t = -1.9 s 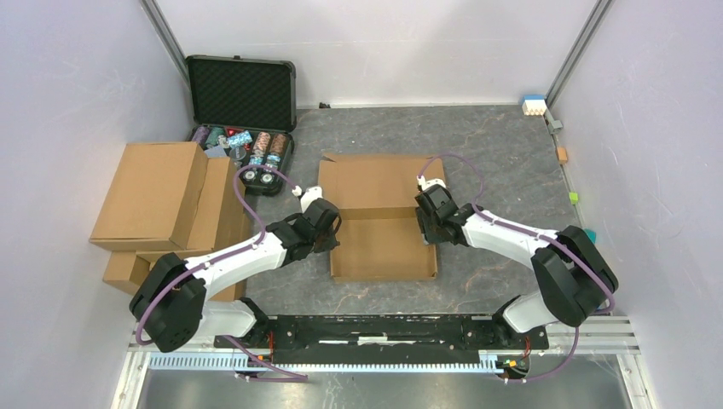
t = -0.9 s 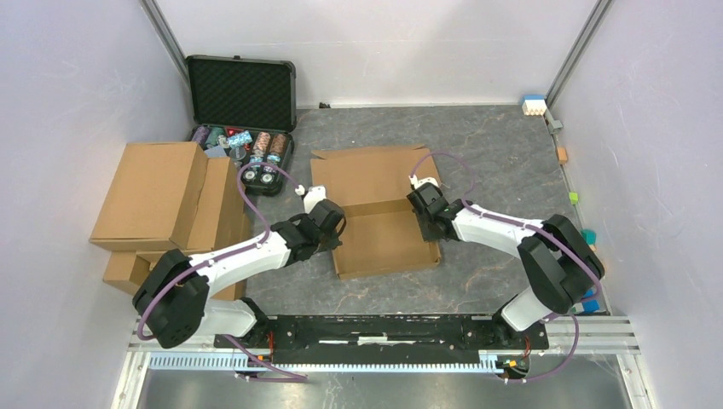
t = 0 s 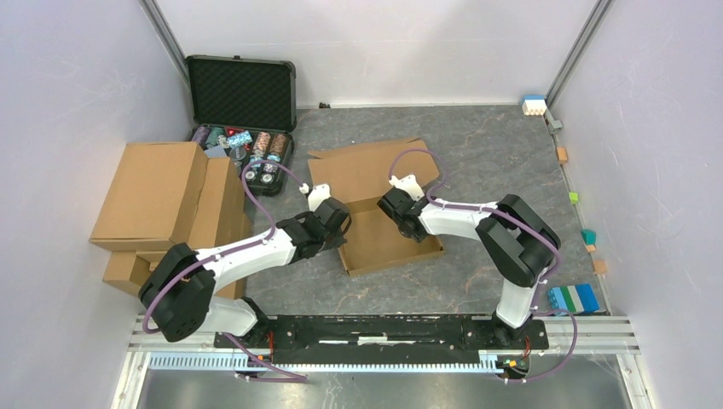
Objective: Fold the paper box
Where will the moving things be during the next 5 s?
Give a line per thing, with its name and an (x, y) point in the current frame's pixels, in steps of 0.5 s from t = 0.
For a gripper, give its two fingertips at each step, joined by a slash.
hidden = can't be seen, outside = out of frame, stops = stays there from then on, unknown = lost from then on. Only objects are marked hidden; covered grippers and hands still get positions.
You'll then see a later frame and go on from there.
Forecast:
brown cardboard box with hinged lid: (377, 206) (382, 208) (385, 210) (385, 210) (386, 210) (391, 209) (395, 210) (395, 209) (395, 204) (398, 192) (404, 191)
robot's left gripper: (337, 235)/(337, 235) (328, 236)/(343, 234) (308, 210)/(334, 201) (310, 179)/(329, 167) (329, 162)/(330, 161) (319, 160)/(333, 153) (309, 185)/(320, 178) (325, 175)/(325, 175) (336, 148)/(336, 148) (348, 149)/(348, 149) (354, 117)/(354, 117)
robot's right gripper: (436, 222)/(440, 220) (438, 231)/(455, 225) (431, 213)/(460, 206) (433, 149)/(458, 152) (423, 151)/(431, 153) (423, 142)/(423, 142) (426, 139)/(426, 139) (426, 140)/(426, 140) (441, 141)/(441, 141) (447, 145)/(447, 145) (463, 131)/(463, 131)

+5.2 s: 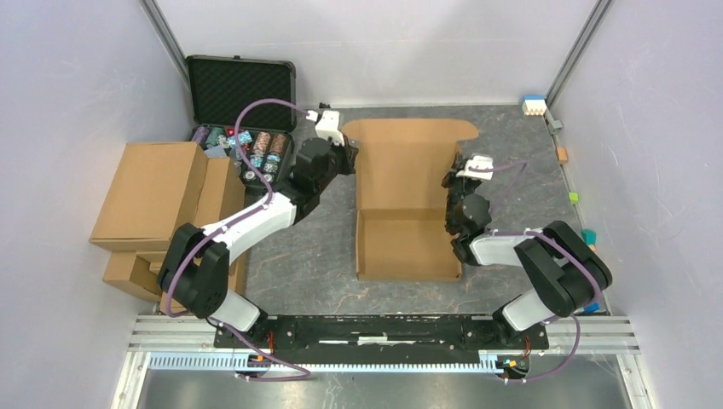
brown cardboard box with hinged lid: (408, 197) (402, 221) (397, 220) (399, 217) (401, 208) (401, 220) (400, 222) (398, 222) (387, 214) (393, 186) (394, 201)
robot's left gripper: (358, 149)/(358, 149) (351, 165)/(359, 165) (334, 173)/(349, 170) (343, 171)/(343, 171) (350, 166)/(350, 166) (346, 188)/(346, 188) (344, 194)/(344, 194) (344, 194)/(344, 194) (339, 176)/(339, 176) (345, 152)/(345, 152) (348, 169)/(348, 169)
robot's right gripper: (458, 151)/(458, 151) (448, 166)/(448, 166) (444, 165)/(444, 165) (439, 151)/(452, 150) (410, 127)/(445, 110) (424, 162)/(456, 144) (458, 192)/(493, 183) (458, 194)/(464, 192) (446, 196)/(446, 196) (446, 166)/(446, 166) (446, 181)/(446, 181)

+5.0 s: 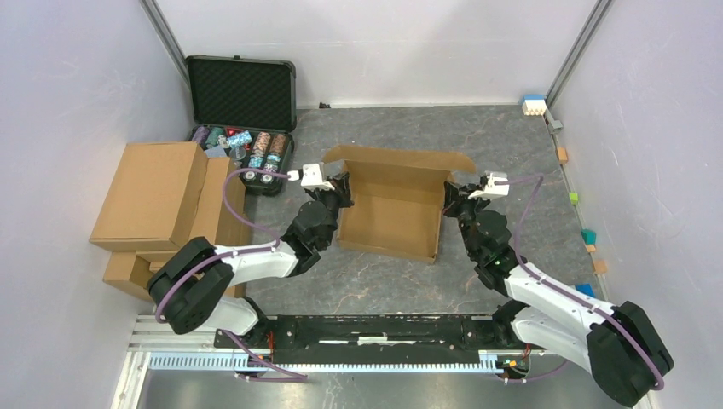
brown cardboard box with hinged lid: (394, 201) (395, 206) (396, 211) (396, 218) (396, 221) (396, 221) (395, 226) stops
robot's left gripper: (347, 171)/(347, 171) (343, 177)/(343, 177) (344, 201)/(349, 201) (319, 213)/(347, 219) (340, 215)/(360, 227) (381, 210)/(391, 218) (380, 237)/(387, 241) (375, 228)/(383, 234) (367, 236)/(376, 240) (365, 239)/(373, 243) (344, 224)/(360, 232)
robot's right gripper: (446, 181)/(446, 181) (443, 173)/(443, 173) (445, 199)/(445, 199) (446, 209)/(447, 209) (435, 232)/(458, 227) (447, 226)/(475, 218) (445, 217)/(473, 207) (433, 205)/(458, 199) (436, 231)/(442, 230) (439, 233)/(447, 232) (436, 234)/(456, 228)

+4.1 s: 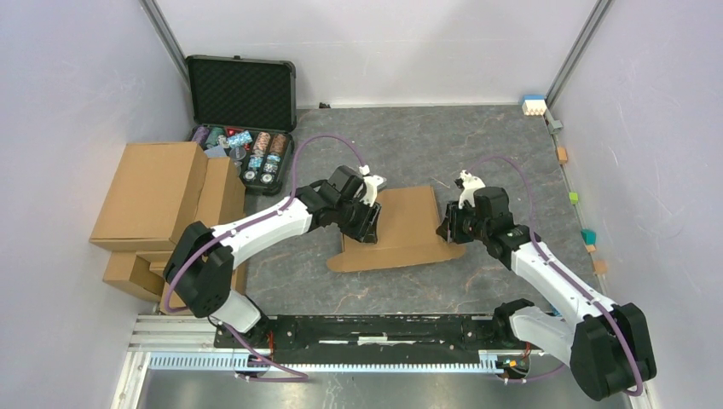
brown cardboard box with hinged lid: (393, 230) (393, 231) (392, 231) (392, 232) (391, 226) (392, 227) (393, 229) (393, 229) (391, 229) (386, 222) (384, 214)
robot's left gripper: (367, 236)/(375, 240) (364, 237)/(372, 241) (330, 241)/(350, 248) (333, 226)/(343, 224) (348, 208)/(348, 208) (354, 193)/(366, 193) (327, 217)/(345, 218) (330, 222)/(346, 224) (318, 231)/(321, 231) (324, 255)/(326, 255) (330, 256)/(331, 256)
robot's right gripper: (438, 230)/(445, 229) (439, 233)/(447, 231) (435, 232)/(456, 226) (432, 222)/(446, 221) (435, 226)/(439, 225) (427, 248)/(449, 245) (418, 218)/(444, 209) (420, 205)/(439, 197) (417, 196)/(424, 194) (416, 187)/(419, 186) (416, 182)/(418, 181)

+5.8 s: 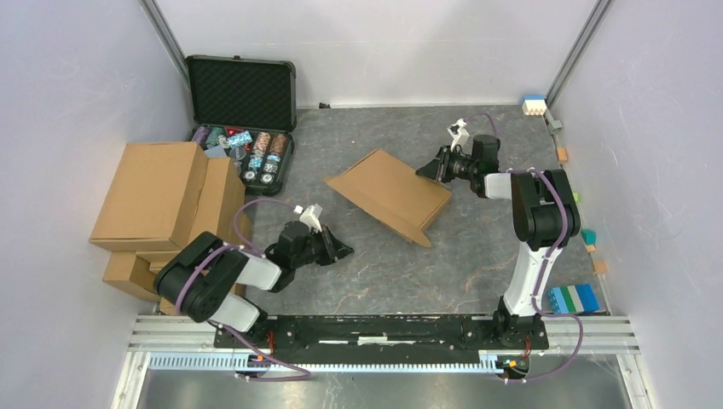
brown cardboard box with hinged lid: (390, 195) (424, 162) (411, 164) (408, 194) (401, 217) stops
robot's left gripper: (351, 249)/(352, 249) (389, 202)/(389, 202) (400, 200)/(400, 200) (404, 247)/(404, 247) (384, 246)/(392, 248) (340, 202)/(352, 201) (332, 175)/(346, 173) (341, 150)/(355, 153) (357, 146)/(367, 152) (368, 159)/(371, 162) (363, 167)/(363, 167)
robot's right gripper: (420, 174)/(421, 174) (417, 195)/(418, 195) (412, 203)/(418, 201) (414, 239)/(421, 235) (416, 224)/(427, 217) (424, 182)/(445, 175) (400, 185)/(420, 169) (403, 218)/(421, 202) stops

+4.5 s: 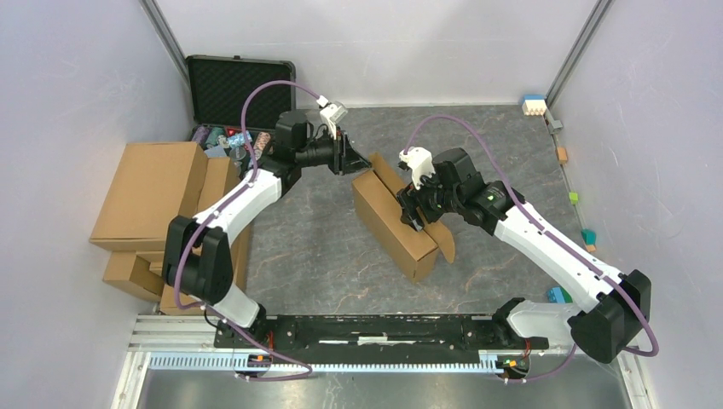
robot's left gripper: (368, 161)/(371, 164) (362, 167)/(362, 167) (359, 171)/(359, 171) (357, 169)/(357, 169) (356, 175)/(356, 175) (356, 179)/(356, 179) (351, 181)/(360, 186) (342, 184)/(361, 192) (350, 163)/(365, 167) (353, 176)/(366, 179) (344, 173)/(364, 178)
robot's right gripper: (403, 218)/(420, 202) (403, 218)/(419, 203) (403, 218)/(419, 202) (405, 217)/(422, 199) (405, 218)/(425, 199) (405, 229)/(426, 205) (412, 235)/(431, 211) (415, 234)/(433, 211) (416, 234)/(437, 206) (423, 232)/(449, 207) (440, 239)/(468, 220)

